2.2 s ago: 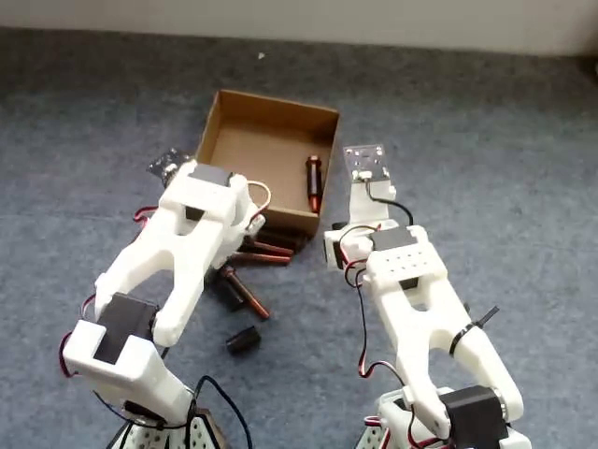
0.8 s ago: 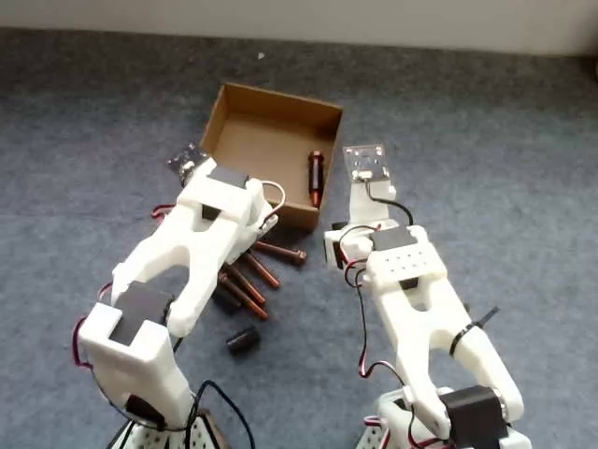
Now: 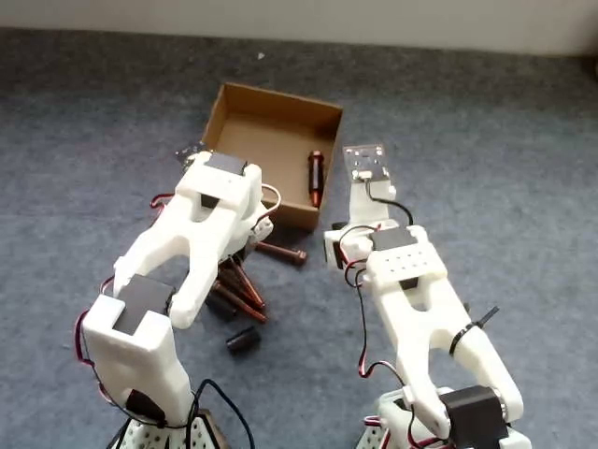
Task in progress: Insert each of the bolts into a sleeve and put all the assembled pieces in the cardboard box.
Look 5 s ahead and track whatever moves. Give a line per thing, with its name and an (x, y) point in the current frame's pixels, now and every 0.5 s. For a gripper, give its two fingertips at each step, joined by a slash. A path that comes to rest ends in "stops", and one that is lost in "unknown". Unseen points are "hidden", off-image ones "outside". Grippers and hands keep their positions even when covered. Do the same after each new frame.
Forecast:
copper bolt: (245, 279) (243, 280) (242, 281) (243, 271) (239, 259) (234, 250) (230, 244) (226, 234) (222, 223) (221, 218) (231, 230)
copper bolt: (239, 289) (236, 292) (234, 295) stops
copper bolt: (238, 301) (235, 305) (233, 309) stops
black sleeve: (342, 237) (342, 237) (342, 237) (342, 237) (342, 237) (340, 236) (337, 236) (322, 245) (294, 265) (284, 273) (283, 271)
black sleeve: (221, 306) (218, 312) (216, 319) (216, 320) (216, 320) (216, 320) (216, 320) (216, 320) (216, 320) (216, 320) hidden
left gripper: (222, 266)/(243, 254) (220, 266)/(239, 256) (218, 267)/(235, 258) (226, 257)/(239, 250) (223, 246)/(236, 239) (218, 238)/(232, 231) (213, 231)/(229, 225) (206, 224)/(225, 216) (199, 216)/(220, 205) (196, 209)/(216, 199) (207, 220)/(228, 210)
right gripper: (333, 244)/(353, 239) (333, 244)/(353, 239) (333, 244)/(353, 239) (333, 244)/(353, 239) (333, 244)/(353, 239) (330, 244)/(351, 240) (326, 244)/(348, 240) (311, 253)/(333, 247) (284, 274)/(305, 260) (274, 282)/(295, 265) (273, 279)/(294, 262)

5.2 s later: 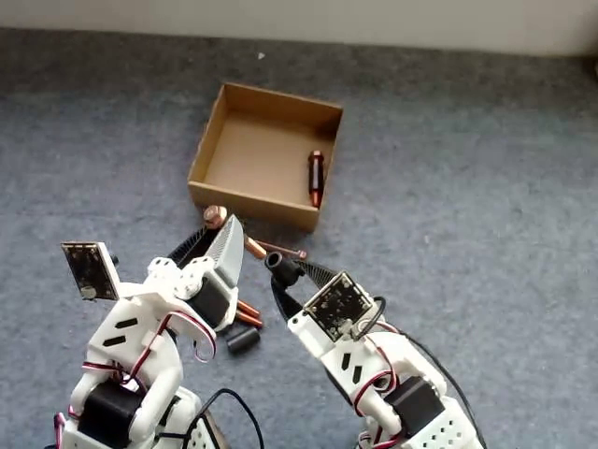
copper bolt: (235, 235) (249, 244) (265, 248) (276, 258) (287, 268) (296, 274) (301, 267) (306, 259) (301, 230) (291, 187) (289, 161)
black sleeve: (282, 269) (285, 270) (285, 271) (288, 272) (292, 274) (295, 273) (300, 266) (305, 258) (301, 230) (291, 187) (289, 161)
left gripper: (211, 224)/(233, 215) (227, 234)/(249, 226) (244, 240)/(267, 234) (252, 251)/(282, 249) (259, 262)/(297, 264) (259, 271)/(301, 276) (230, 272)/(258, 273) (202, 272)/(214, 271) (191, 272)/(197, 270) stops
right gripper: (273, 278)/(293, 261) (274, 278)/(295, 262) (273, 278)/(295, 262) (277, 277)/(299, 262) (280, 277)/(303, 261) (284, 276)/(307, 260) (290, 271)/(312, 256) (296, 267)/(317, 252) (292, 238)/(313, 225) (282, 194)/(303, 183) (281, 167)/(300, 157)

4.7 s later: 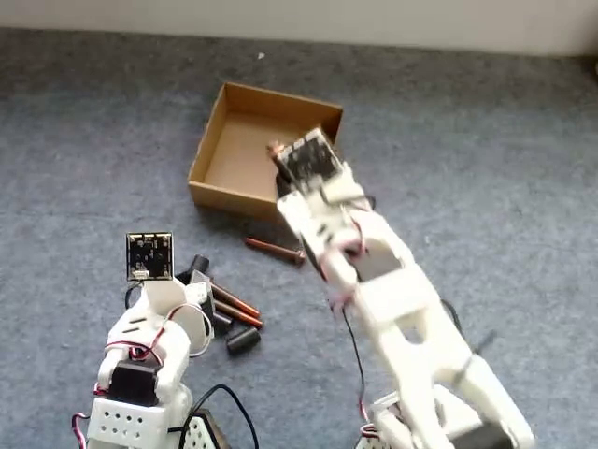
copper bolt: (287, 169) (290, 167) hidden hidden hidden (299, 179) stops
black sleeve: (287, 169) (290, 165) hidden hidden hidden (300, 175) stops
left gripper: (191, 272)/(197, 270) (191, 272)/(197, 270) (191, 272)/(197, 270) (175, 267)/(181, 265) (148, 258)/(154, 257) (127, 250)/(133, 250) (123, 249)/(129, 248) (100, 247)/(107, 246) (72, 254)/(78, 253) (66, 255)/(73, 254) (66, 255)/(73, 254)
right gripper: (278, 177)/(299, 166) (282, 172)/(301, 162) (284, 177)/(307, 165) (271, 207)/(294, 192) (249, 255)/(268, 238) (231, 302)/(245, 282) (230, 337)/(240, 313) (233, 350)/(243, 323) (233, 353)/(245, 326) (235, 351)/(244, 327) (236, 347)/(244, 328)

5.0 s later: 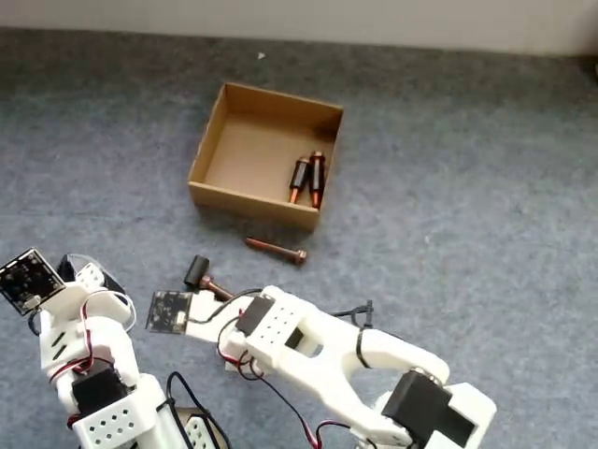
black sleeve: hidden hidden hidden (364, 195) (392, 184) (410, 176) (414, 176) (417, 177) (417, 177) (417, 177) (402, 165)
left gripper: (66, 255)/(73, 254) (93, 251)/(100, 250) (149, 247)/(158, 246) (182, 244)/(195, 248) (210, 235)/(223, 249) (238, 230)/(247, 253) (262, 231)/(264, 259) (272, 231)/(271, 259) (279, 245)/(278, 257) (269, 222)/(278, 233) (243, 195)/(256, 201)
right gripper: (236, 347)/(244, 328) (257, 274)/(271, 260) (310, 224)/(330, 218) (354, 199)/(374, 199) (381, 186)/(401, 190) (399, 178)/(419, 184) (403, 178)/(423, 184) (406, 178)/(426, 185) (406, 178)/(426, 185) (406, 178)/(426, 185) (388, 168)/(412, 175)

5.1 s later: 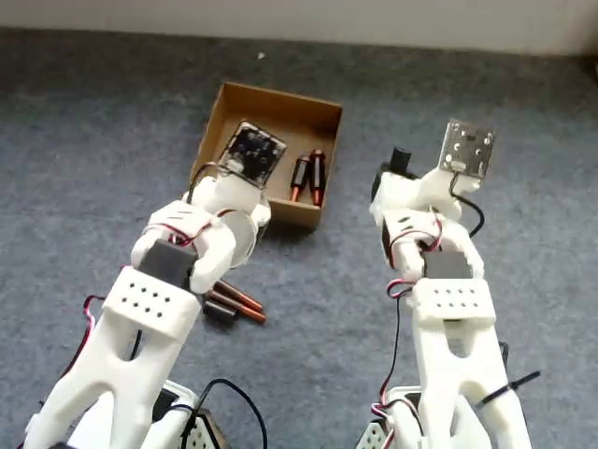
copper bolt: hidden hidden (188, 200) (207, 205) (234, 214) (251, 221) (262, 224) (266, 225) (274, 212) (296, 224) (312, 224)
black sleeve: (399, 163) (360, 189) (321, 215) (292, 236) (279, 245) (278, 248) (279, 249) (285, 245) (290, 236) (302, 232) (312, 224)
left gripper: (238, 190)/(251, 195) (209, 189)/(227, 189) (181, 188)/(202, 184) (187, 195)/(213, 190) (214, 206)/(241, 202) (231, 212)/(258, 210) (242, 215)/(267, 213) (247, 218)/(272, 216) (263, 222)/(292, 233) (260, 224)/(290, 238) (233, 209)/(245, 214)
right gripper: (385, 166)/(409, 173) (347, 194)/(371, 192) (309, 222)/(333, 211) (279, 243)/(303, 227) (267, 252)/(290, 234) (265, 255)/(288, 236) (266, 256)/(289, 237) (272, 253)/(294, 234) (278, 246)/(299, 225) (288, 241)/(313, 221) (298, 233)/(325, 214)

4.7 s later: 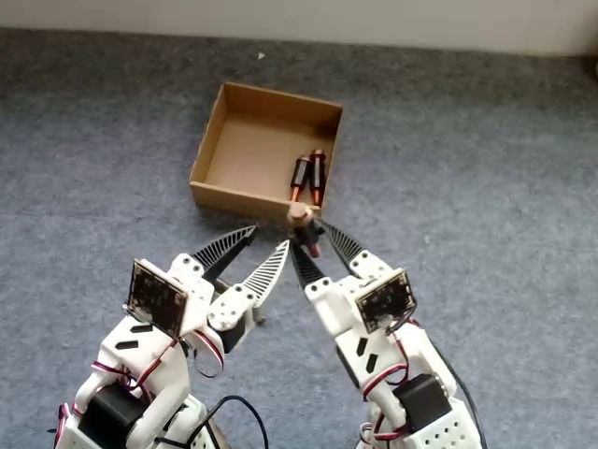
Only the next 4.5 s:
copper bolt: (306, 229) (314, 222) (314, 217) (304, 189) (286, 152) (282, 165) (278, 179) hidden (277, 184) (277, 184)
black sleeve: (306, 231) (314, 221) (314, 216) (303, 186) (284, 149) (280, 163) (276, 178) hidden (275, 183) (275, 183)
left gripper: (258, 225)/(289, 240) (218, 207)/(224, 209) (183, 222)/(188, 223) (177, 222)/(181, 223) (177, 222)/(181, 223) (162, 221)/(167, 223) (148, 221)/(153, 223) (113, 223)/(119, 223) (79, 229)/(84, 228) (71, 228)/(77, 226)
right gripper: (292, 239)/(319, 220) (300, 230)/(327, 211) (299, 224)/(327, 207) (287, 190)/(314, 173) (274, 156)/(296, 144) (277, 162)/(302, 150) (281, 167)/(308, 155) (259, 203)/(284, 187) (213, 287)/(231, 267) (210, 320)/(225, 297)

